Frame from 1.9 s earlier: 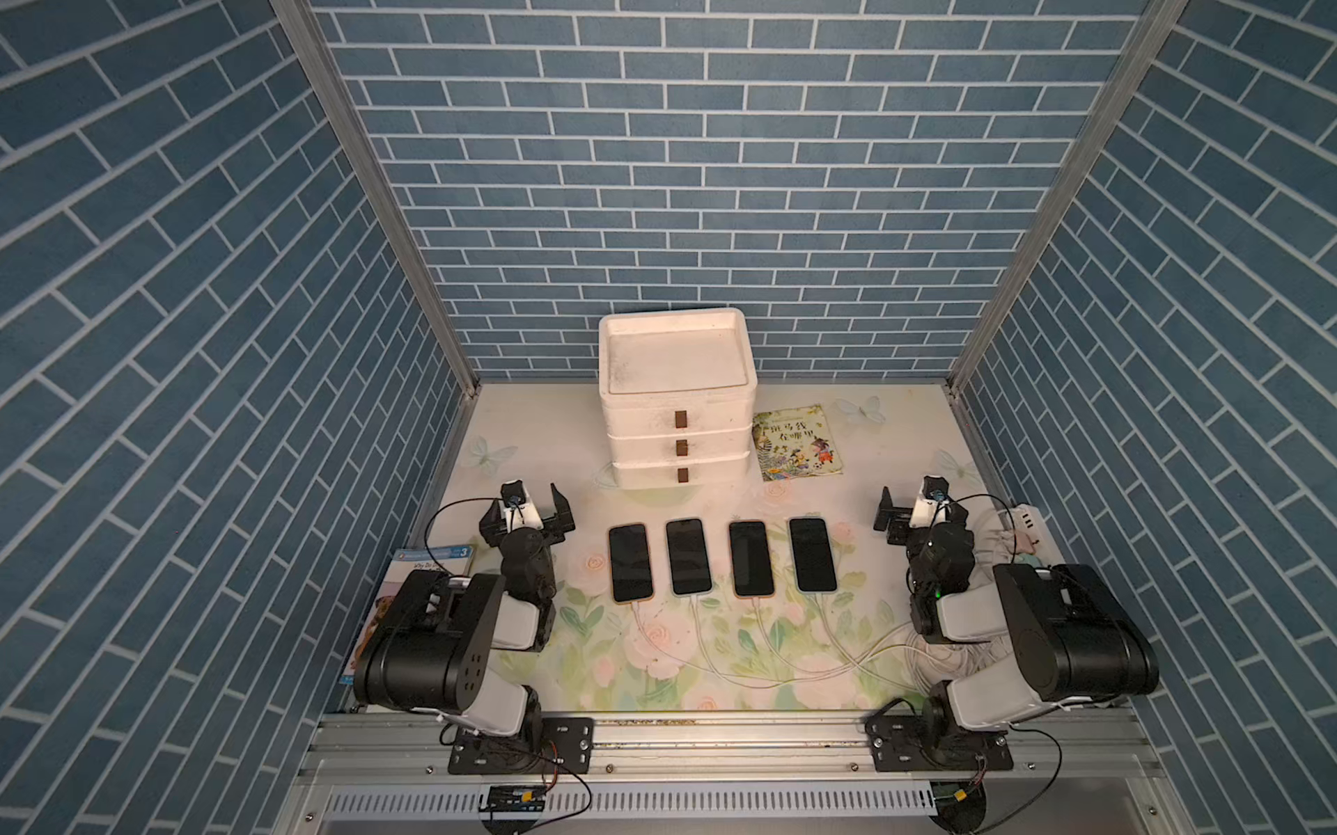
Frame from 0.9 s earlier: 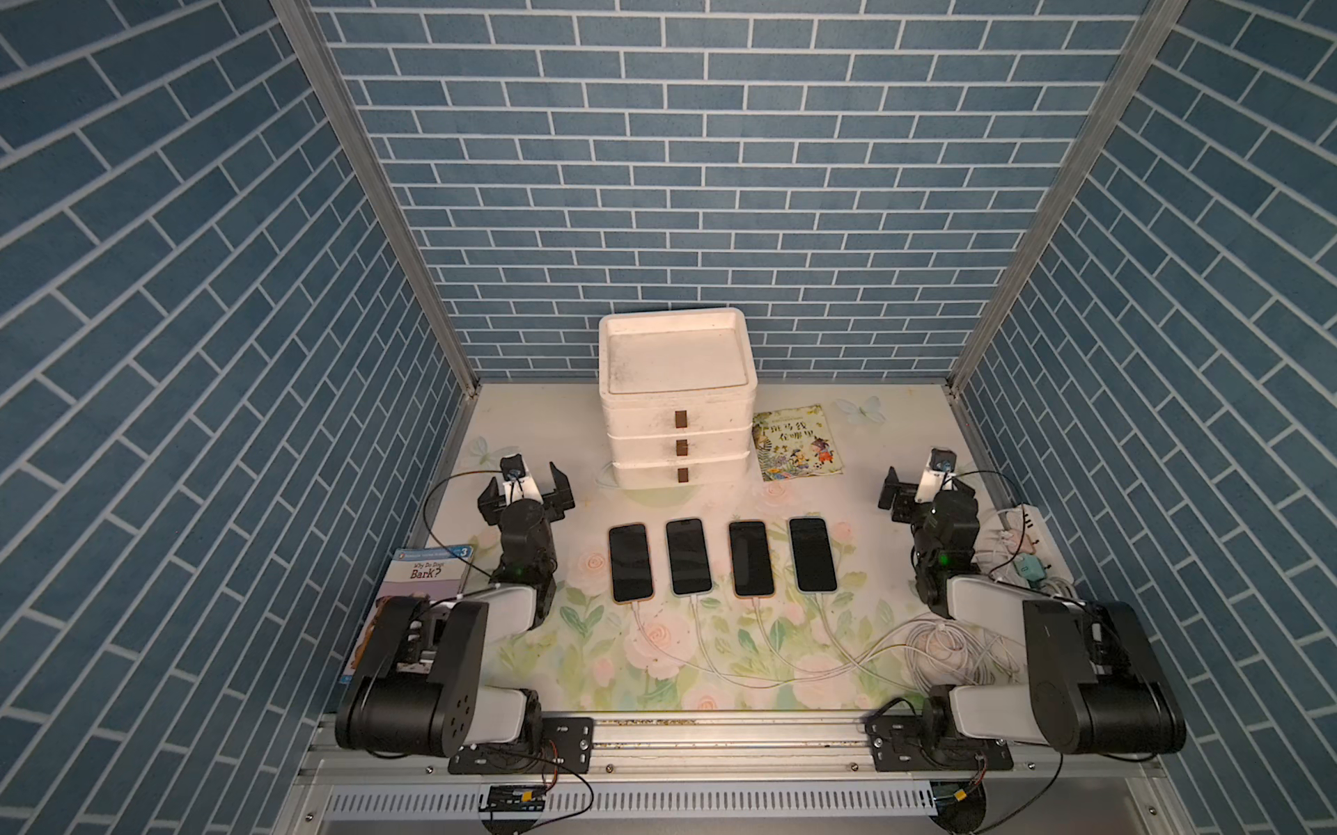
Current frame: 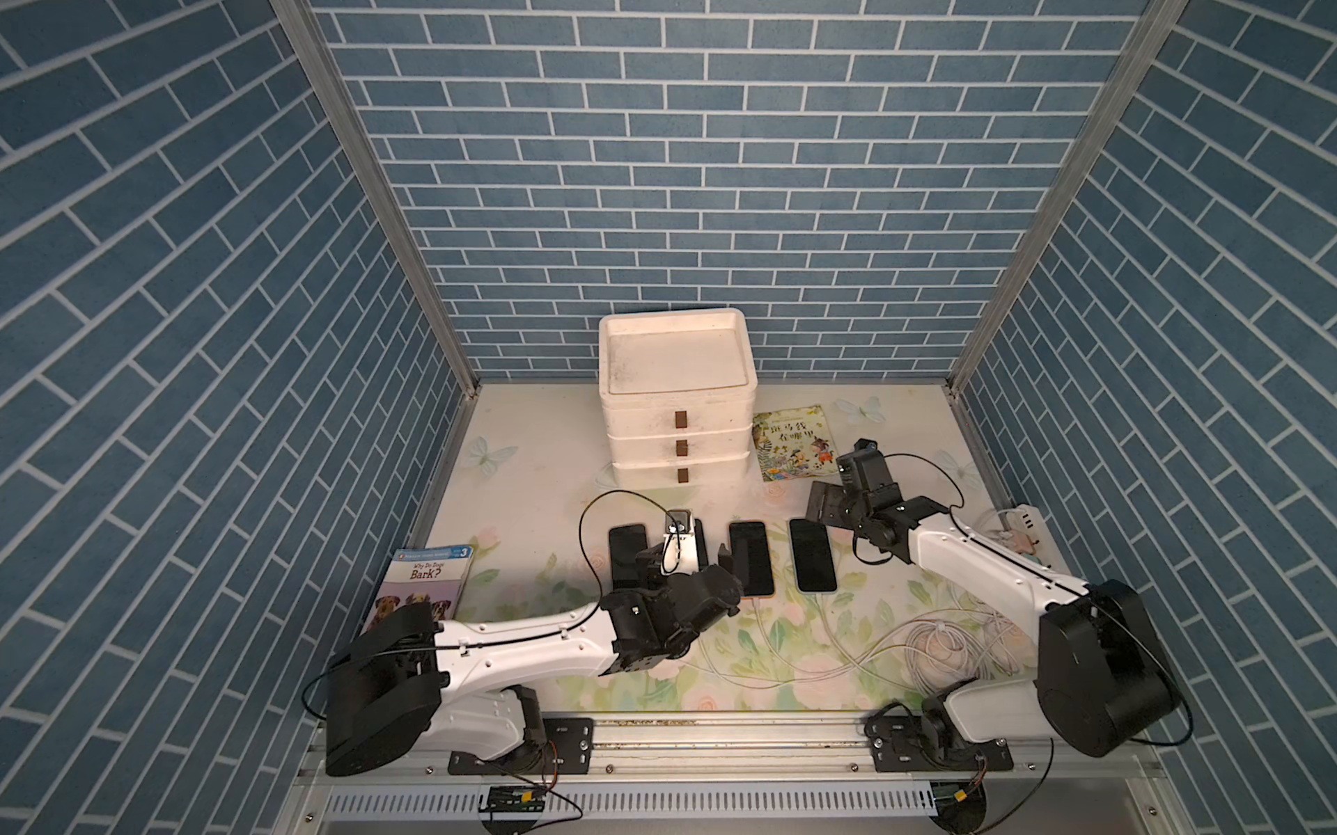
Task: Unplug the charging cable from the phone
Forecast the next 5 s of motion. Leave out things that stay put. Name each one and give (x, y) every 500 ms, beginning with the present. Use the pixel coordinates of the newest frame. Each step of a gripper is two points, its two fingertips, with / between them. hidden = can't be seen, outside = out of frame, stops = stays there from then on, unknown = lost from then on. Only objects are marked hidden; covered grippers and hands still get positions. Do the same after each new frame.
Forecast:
black phone with pale case: (813, 553) (813, 553) (813, 553) (813, 553) (815, 555) (818, 542) (821, 535) (823, 536) (823, 536) (824, 535) (821, 522)
robot's left gripper: (664, 545)/(722, 547) (675, 525)/(734, 529) (691, 540)/(747, 542) (707, 560)/(760, 564) (739, 577)/(779, 583) (772, 606)/(808, 621) (802, 615)/(834, 632) (815, 621)/(839, 635) (825, 621)/(839, 629) (833, 621)/(836, 623) (830, 616)/(833, 618)
robot's right gripper: (813, 497)/(863, 507) (792, 540)/(842, 541) (789, 555)/(836, 554) (789, 561)/(832, 560) (792, 560)/(831, 559) (797, 544)/(837, 545) (800, 542)/(839, 544) (801, 540)/(840, 542) stops

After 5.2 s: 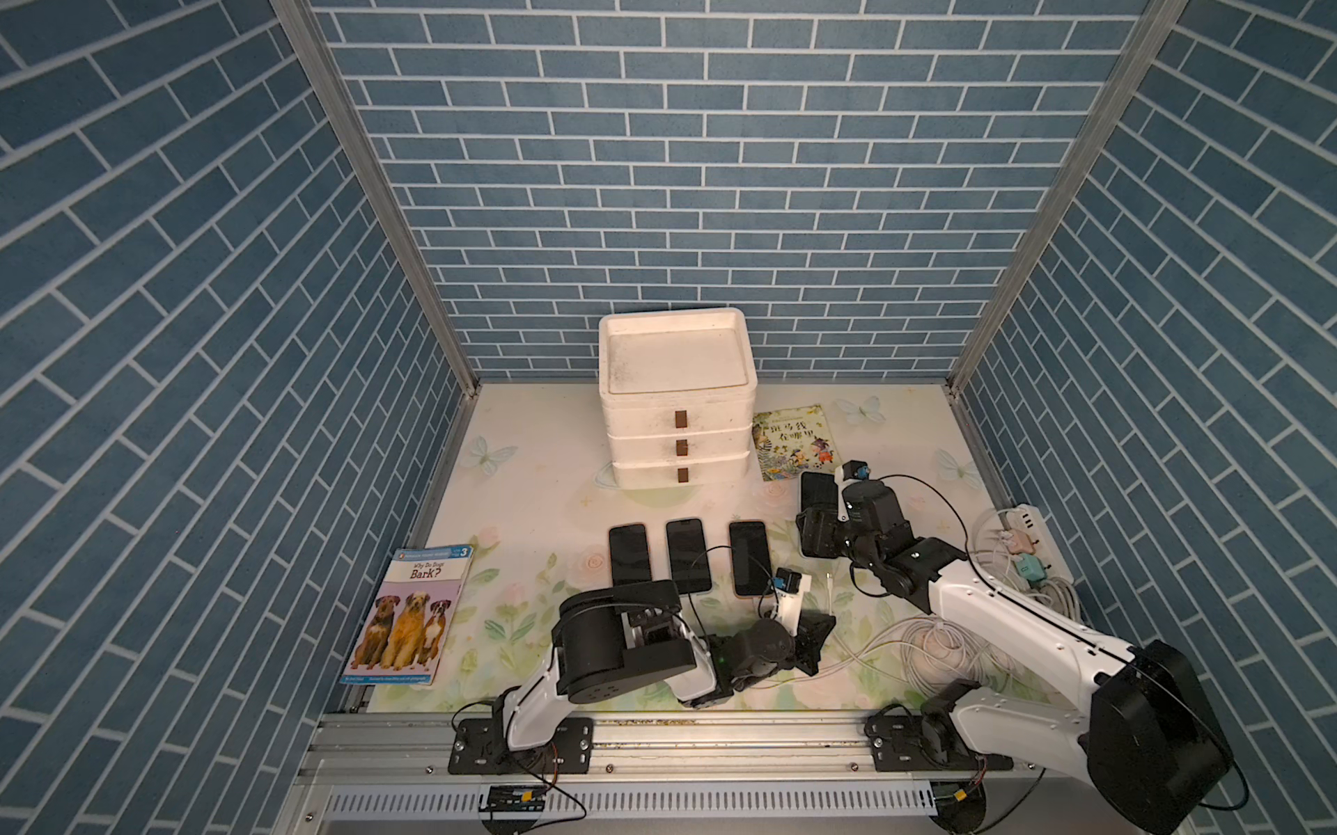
black phone with pale case: (819, 514) (826, 513) (827, 538) stops
robot's left gripper: (832, 620)/(835, 622) (804, 593)/(836, 613) (725, 527)/(779, 539) (718, 537)/(772, 547) (734, 530)/(786, 536) (724, 546)/(774, 553) (728, 551)/(775, 554) (726, 553)/(772, 555) (724, 558)/(770, 560) stops
robot's right gripper: (799, 517)/(837, 522) (809, 514)/(849, 520) (805, 542)/(844, 544) (802, 541)/(852, 544) (832, 502)/(884, 512) (815, 509)/(856, 513) (810, 520)/(847, 523) (812, 520)/(848, 524) (813, 524)/(849, 529) (813, 524)/(850, 528) (805, 533)/(834, 533)

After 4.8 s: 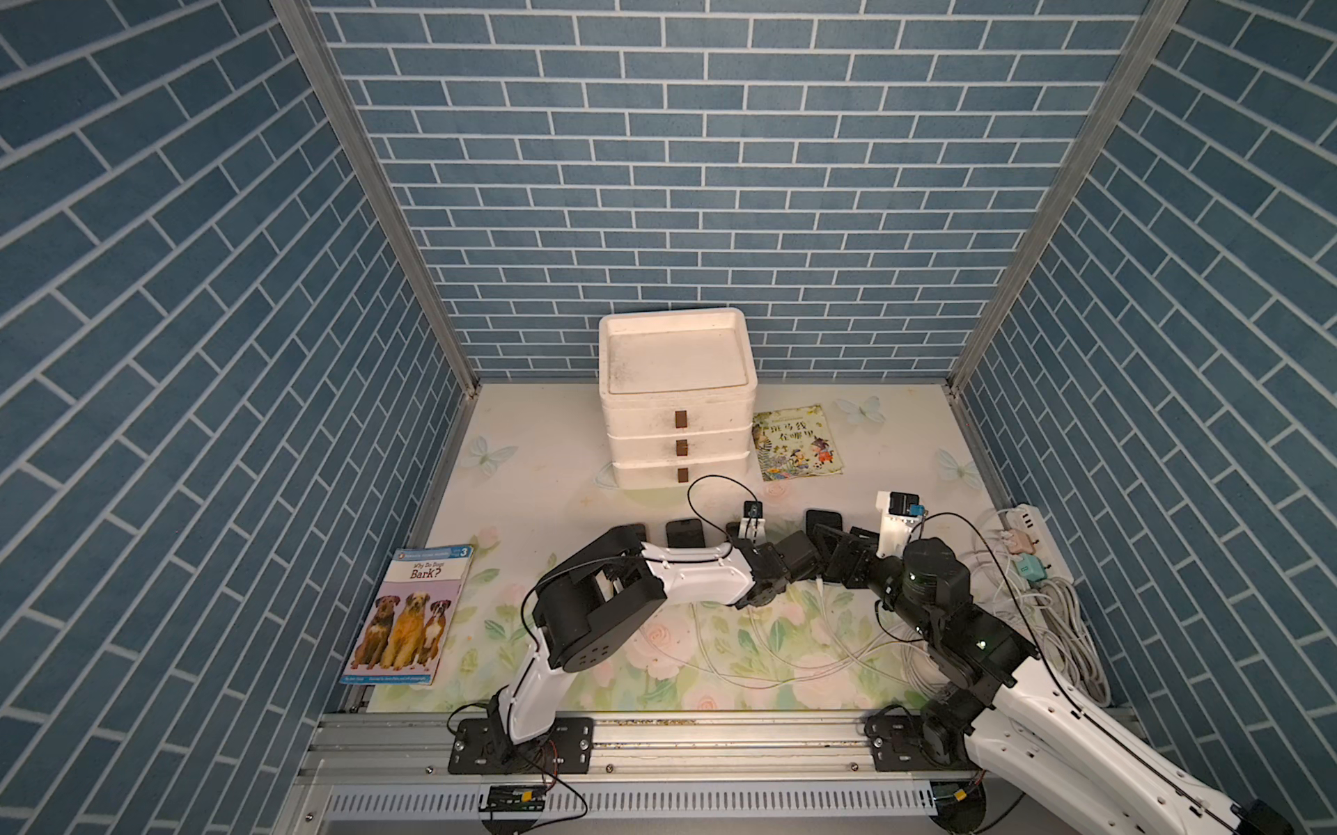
black phone with pink case: (750, 557) (748, 557) (756, 551) (766, 540) (769, 536) (767, 535) (765, 532) (760, 524) (755, 523) (744, 541) (762, 539)
robot's left gripper: (728, 564)/(768, 566) (714, 568)/(754, 567) (741, 560)/(782, 557) (750, 546)/(792, 542) (748, 548)/(790, 543) (746, 548)/(788, 539) (742, 548)/(783, 538) (739, 544)/(779, 533) (733, 534)/(773, 522) (726, 549)/(767, 546) (744, 540)/(784, 543)
robot's right gripper: (812, 531)/(847, 534) (794, 555)/(820, 552) (794, 595)/(809, 592) (775, 616)/(787, 613) (770, 616)/(781, 612) (770, 616)/(777, 614) (774, 614)/(776, 613) (774, 613)/(776, 612) (774, 630)/(786, 626) (795, 571)/(827, 571) (810, 556)/(845, 562)

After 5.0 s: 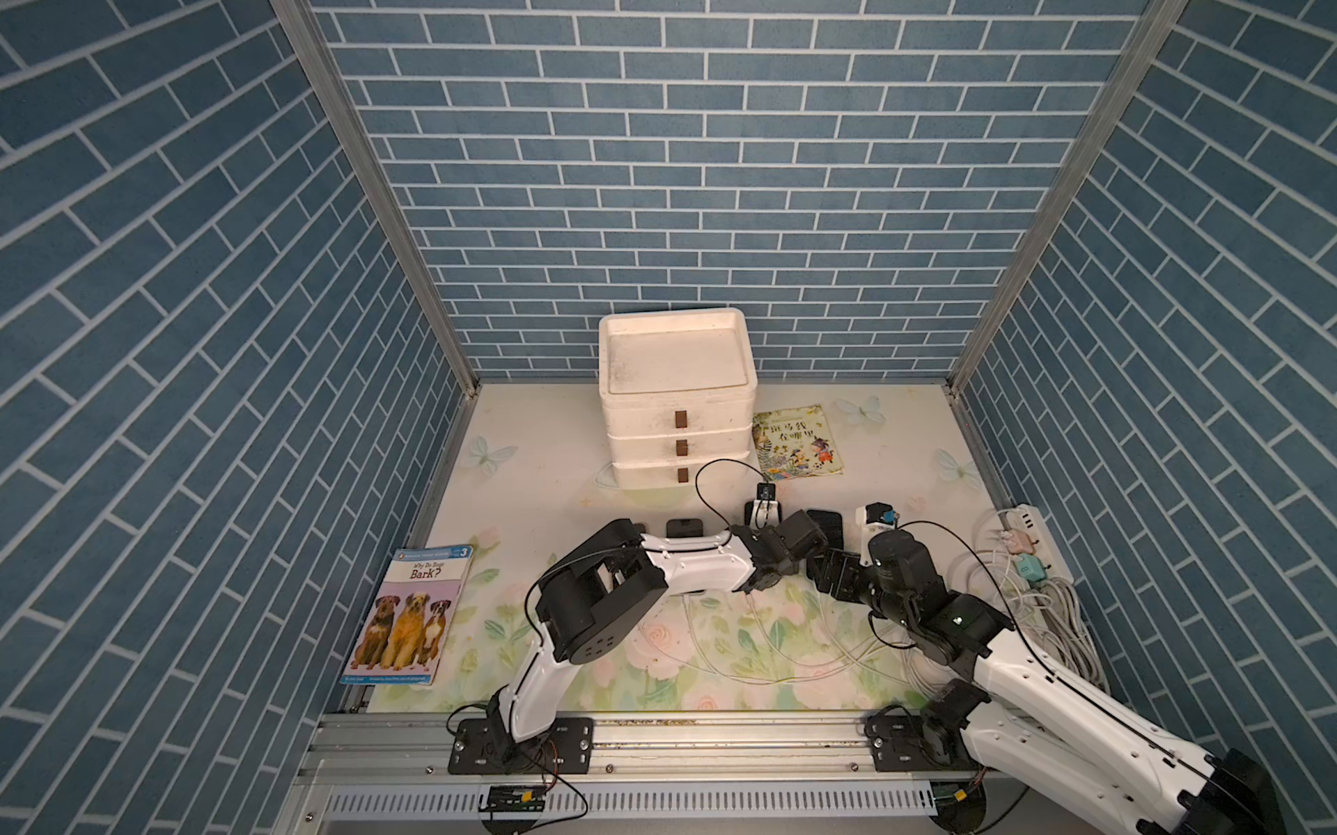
robot's left gripper: (744, 540)/(784, 543) (745, 558)/(785, 563) (735, 544)/(788, 546) (668, 529)/(722, 526) (663, 549)/(712, 548) (661, 557)/(710, 556) (660, 559)/(708, 557) (666, 559)/(711, 557) stops
robot's right gripper: (810, 556)/(845, 562) (814, 552)/(849, 560) (811, 545)/(847, 552) (779, 535)/(814, 535) (770, 544)/(805, 542) (781, 545)/(831, 549) (815, 525)/(865, 539) (795, 532)/(841, 541) (789, 528)/(834, 535) (784, 530)/(829, 533) (755, 564)/(794, 558)

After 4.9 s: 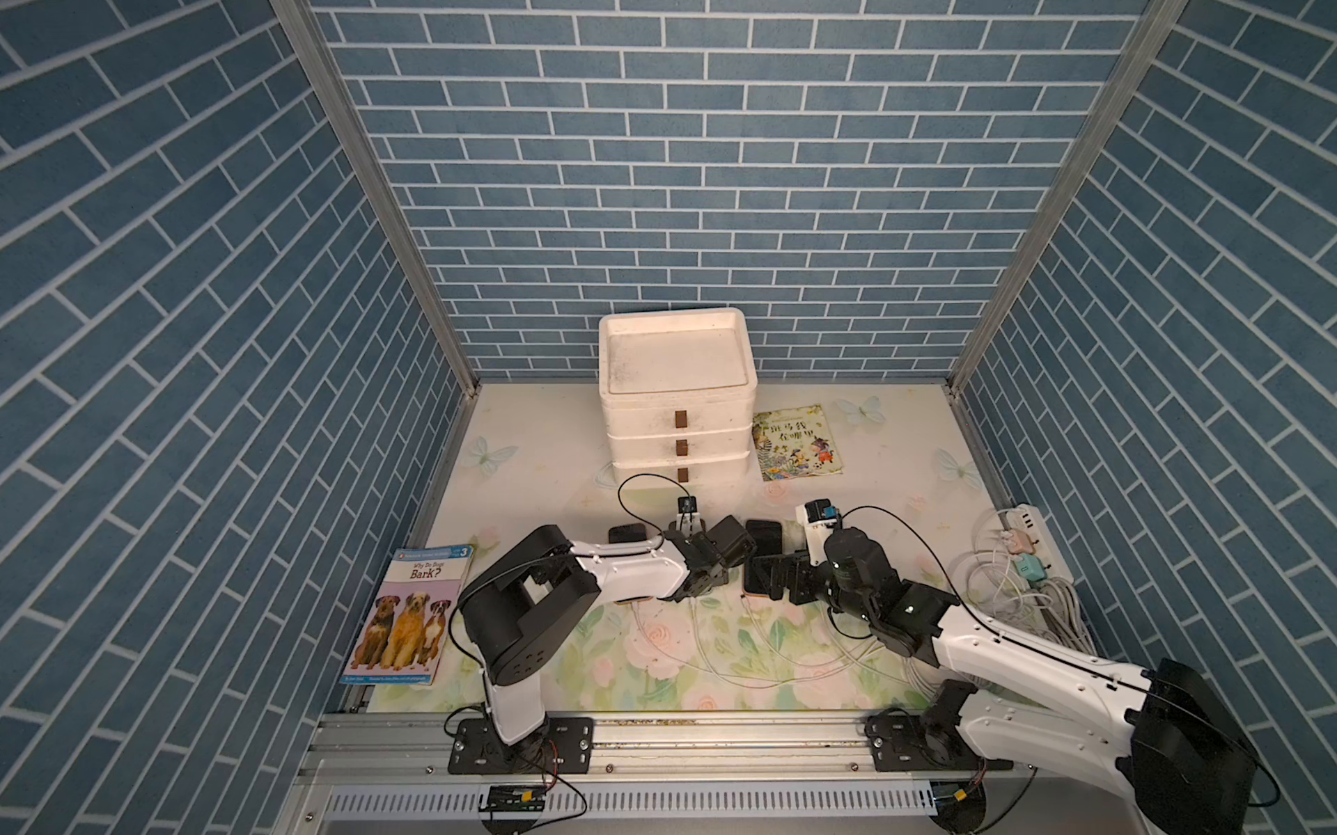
black phone: (689, 555) (696, 547) (698, 536) (698, 532) (699, 528) stops
robot's left gripper: (671, 565)/(711, 561) (679, 561)/(719, 555) (679, 552)/(720, 543) (677, 550)/(717, 540) (679, 545)/(718, 534) stops
robot's right gripper: (756, 561)/(796, 555) (753, 580)/(776, 576) (720, 616)/(736, 608) (706, 620)/(727, 610) (707, 605)/(739, 595) (705, 610)/(723, 602) (706, 610)/(719, 605) (704, 609)/(711, 606) stops

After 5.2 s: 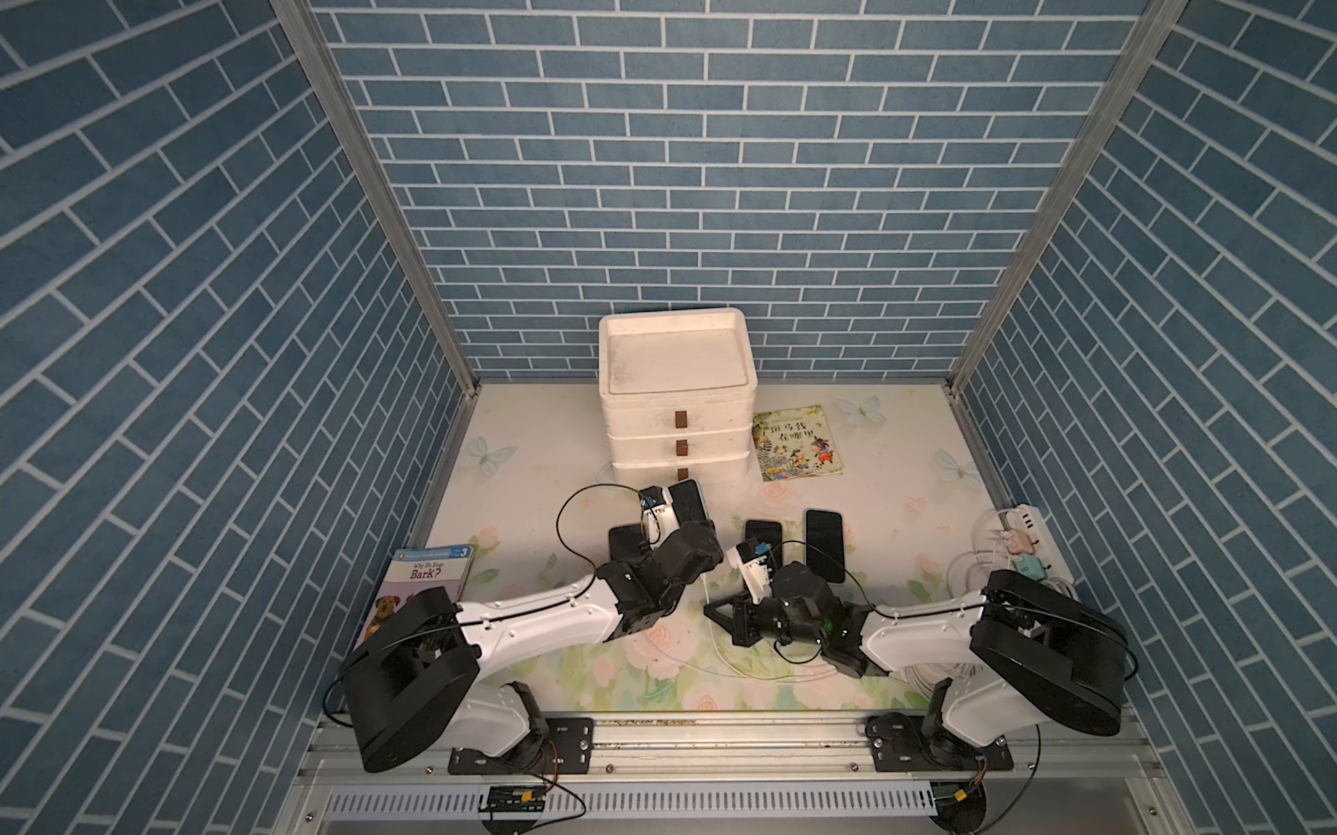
robot's left gripper: (673, 537)/(712, 524) (671, 536)/(710, 524) (670, 535)/(709, 522) (669, 534)/(708, 521) (669, 525)/(708, 511) (656, 529)/(696, 517) (676, 537)/(716, 533) (674, 550)/(713, 549) (662, 526)/(715, 519) (577, 533)/(627, 511) (599, 540)/(643, 529)
robot's right gripper: (704, 611)/(706, 610) (704, 611)/(706, 610) (702, 610)/(704, 609) (702, 611)/(704, 610) (709, 625)/(710, 624) (700, 633)/(718, 622) (738, 566)/(761, 560) (745, 561)/(770, 558) (746, 553)/(779, 550) (768, 525)/(809, 530) (738, 528)/(774, 530)

